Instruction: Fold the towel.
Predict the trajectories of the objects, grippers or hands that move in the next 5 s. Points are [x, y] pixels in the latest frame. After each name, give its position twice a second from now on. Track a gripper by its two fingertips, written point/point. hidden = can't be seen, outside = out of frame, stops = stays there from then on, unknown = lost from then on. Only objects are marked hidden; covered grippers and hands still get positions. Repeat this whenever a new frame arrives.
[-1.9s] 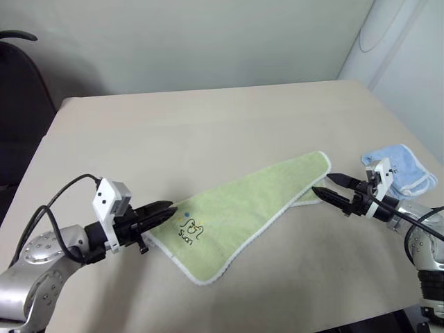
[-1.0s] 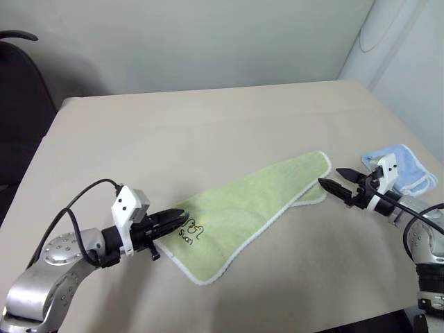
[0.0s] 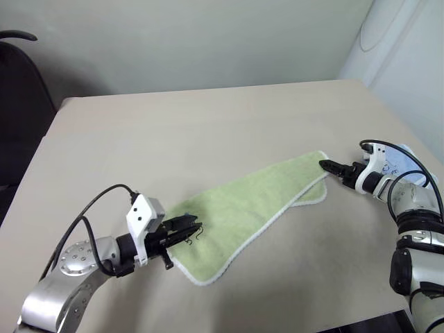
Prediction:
green towel: [234, 213] [234, 212] [234, 212] [235, 213] [237, 213] [240, 211] [241, 207] [253, 195] [253, 118] [259, 133] [262, 162]
left gripper: [198, 217]/[202, 224] [197, 215]/[200, 222] [196, 234]/[198, 254] [209, 249]/[205, 293] [214, 269]/[210, 315] [216, 264]/[213, 299] [213, 263]/[213, 268] [199, 202]/[200, 206] [170, 72]/[172, 75] [166, 122]/[169, 124] [174, 166]/[177, 168]
right gripper: [319, 162]/[325, 166] [323, 160]/[325, 162] [324, 162]/[325, 164] [326, 167]/[328, 169] [332, 167]/[334, 170] [333, 169]/[334, 171] [330, 169]/[331, 171] [333, 154]/[334, 156] [358, 80]/[359, 83] [359, 125]/[360, 127] [356, 145]/[358, 148]

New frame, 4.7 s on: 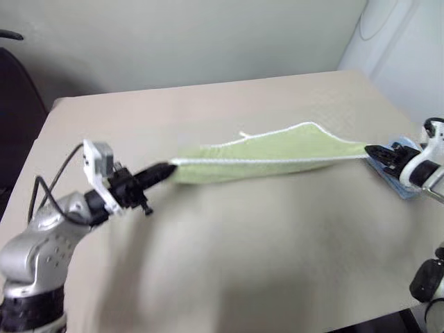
green towel: [268, 155] [258, 167] [250, 177] [251, 176] [252, 174] [251, 174] [248, 176] [249, 175] [257, 173] [251, 174] [242, 178]
left gripper: [174, 164]/[177, 166] [173, 168]/[177, 169] [173, 169]/[176, 171] [166, 177]/[178, 178] [159, 184]/[180, 185] [158, 161]/[181, 166] [181, 161]/[203, 169] [186, 164]/[207, 172] [188, 164]/[210, 172] stops
right gripper: [364, 147]/[366, 149] [351, 144]/[352, 146] [335, 137]/[336, 139] [327, 131]/[335, 138] [320, 126]/[334, 137] [333, 158]/[345, 169] [318, 150]/[329, 164] [316, 150]/[324, 161] [324, 147]/[327, 150] [300, 159]/[303, 160] [279, 179]/[284, 169]

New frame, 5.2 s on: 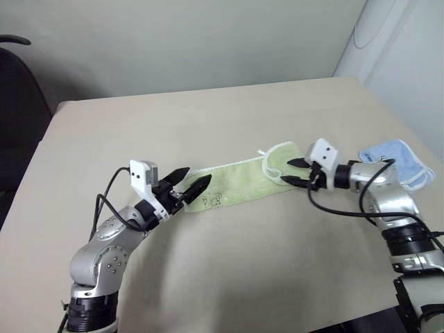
green towel: [243, 178] [242, 178] [244, 178] [250, 178] [253, 178] [224, 174] [246, 165] [258, 168] [262, 172] [264, 176] [264, 177]
left gripper: [189, 167]/[212, 175] [176, 184]/[195, 184] [187, 197]/[196, 195] [202, 196]/[206, 193] [202, 196]/[205, 194] [162, 181]/[164, 180] [225, 145]/[227, 146] [264, 144]/[270, 146] [261, 140]/[280, 144] [250, 166]/[260, 173] [208, 164]/[218, 168]
right gripper: [280, 178]/[287, 162] [280, 173]/[284, 168] [278, 160]/[281, 160] [279, 146]/[282, 146] [281, 141]/[284, 140] [284, 142]/[287, 142] [289, 138]/[292, 138] [301, 139]/[304, 138] [307, 143]/[310, 142] [269, 167]/[272, 167] [280, 166]/[285, 164]

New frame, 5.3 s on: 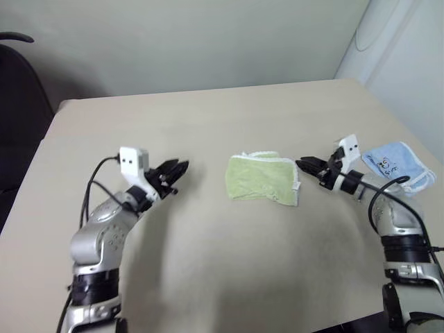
green towel: [263, 178] [262, 178] [261, 177] [258, 176] [263, 176] [274, 177] [282, 178] [253, 167] [129, 143] [97, 179] [87, 182]
left gripper: [178, 160]/[189, 161] [177, 177]/[187, 178] [180, 182]/[190, 184] [194, 182]/[205, 184] [230, 176]/[245, 177] [255, 178]/[261, 175] [264, 182]/[268, 180] [235, 171]/[237, 170] [114, 148]/[116, 146] [89, 196]/[91, 194] [58, 209]/[61, 205]
right gripper: [295, 162]/[300, 158] [281, 167]/[287, 165] [264, 175]/[268, 175] [263, 172]/[269, 170] [283, 162]/[298, 154] [294, 152]/[312, 146] [294, 147]/[312, 143] [293, 144]/[311, 140] [295, 141]/[313, 137] [286, 145]/[303, 140] [277, 156]/[293, 151]

